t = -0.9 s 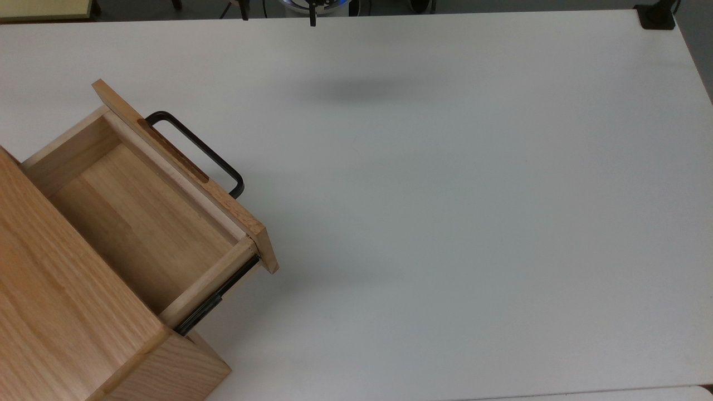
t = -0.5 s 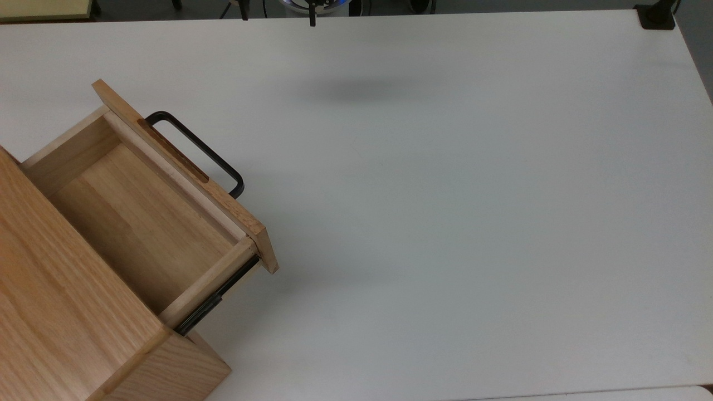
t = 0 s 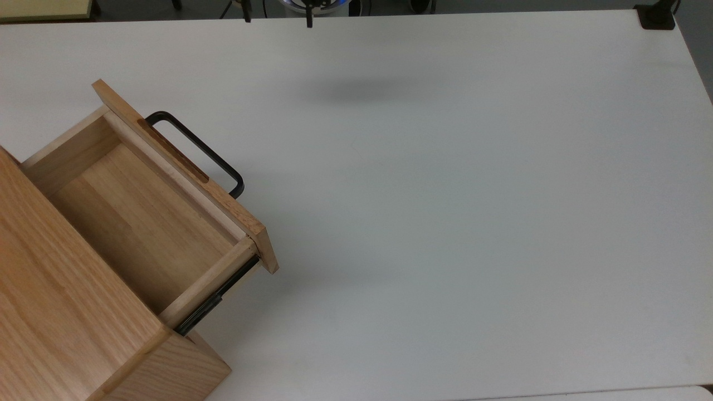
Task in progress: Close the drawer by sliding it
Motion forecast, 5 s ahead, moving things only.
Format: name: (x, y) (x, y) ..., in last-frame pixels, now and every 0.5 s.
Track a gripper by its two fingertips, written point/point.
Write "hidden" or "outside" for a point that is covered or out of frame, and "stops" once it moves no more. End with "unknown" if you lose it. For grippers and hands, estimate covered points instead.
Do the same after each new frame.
wooden drawer with black handle: (138, 215) (138, 215) (138, 215) (138, 215) (138, 215) (134, 218) (92, 252) (50, 286) (45, 290) stops
gripper: (251, 17)/(309, 22) (272, 26)/(279, 26) (276, 50)/(276, 50) (272, 106)/(272, 107) (263, 145)/(263, 145) (226, 173)/(227, 173) (170, 191)/(170, 191) (112, 215)/(113, 215) (106, 219)/(106, 219) (131, 224)/(131, 224) (252, 167)/(252, 167)

